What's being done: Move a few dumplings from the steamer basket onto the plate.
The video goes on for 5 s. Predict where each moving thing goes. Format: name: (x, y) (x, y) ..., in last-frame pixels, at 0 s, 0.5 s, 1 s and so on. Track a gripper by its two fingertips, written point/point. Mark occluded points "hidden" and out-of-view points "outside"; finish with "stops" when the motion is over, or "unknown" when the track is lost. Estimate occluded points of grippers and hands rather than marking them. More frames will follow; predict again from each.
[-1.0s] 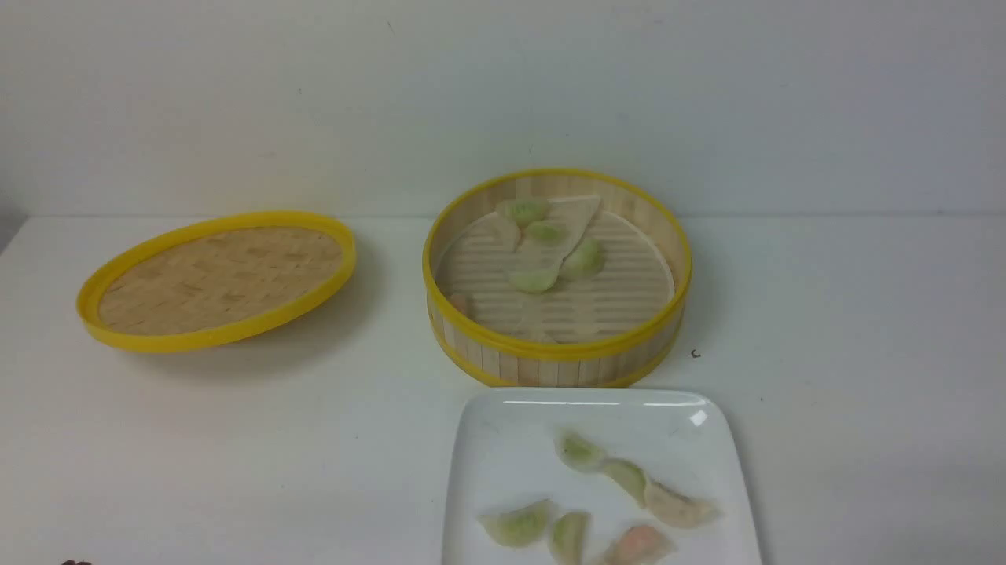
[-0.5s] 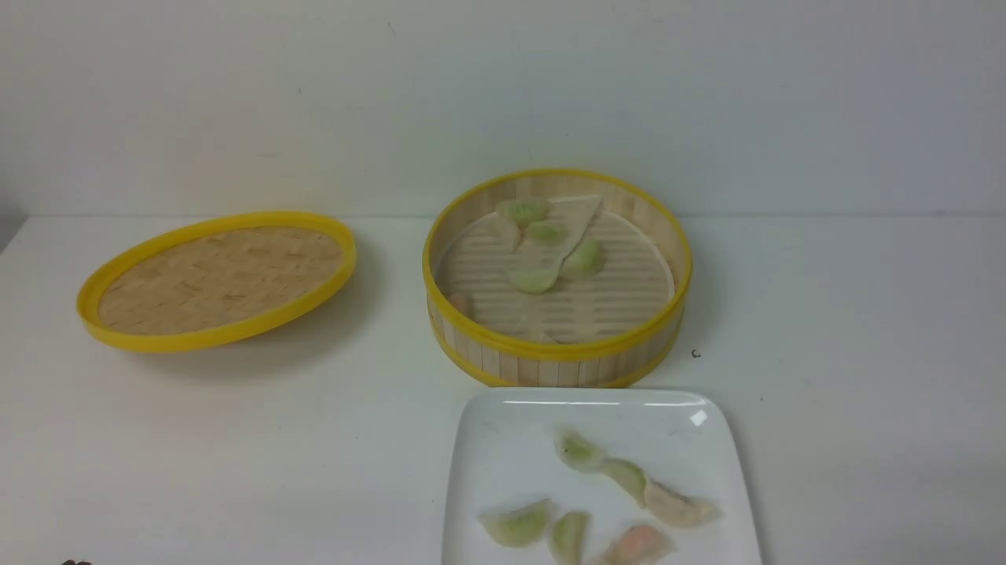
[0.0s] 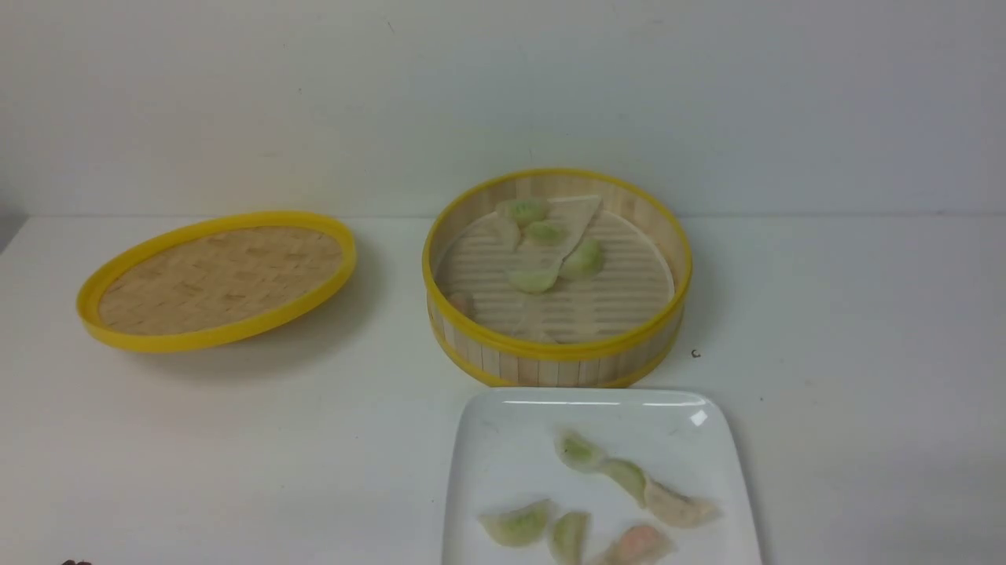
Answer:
pale green dumpling: (583, 259) (583, 259) (583, 259) (583, 259) (585, 259) (589, 259) (633, 137) (681, 336) (675, 442) (671, 454) (671, 454)
robot's right gripper: outside outside outside (722, 219)/(724, 218) (578, 236)/(619, 226) (567, 258)/(611, 250) (607, 145)/(649, 134) (665, 316)/(708, 304) (643, 431)/(688, 421) (756, 253)/(780, 247) outside

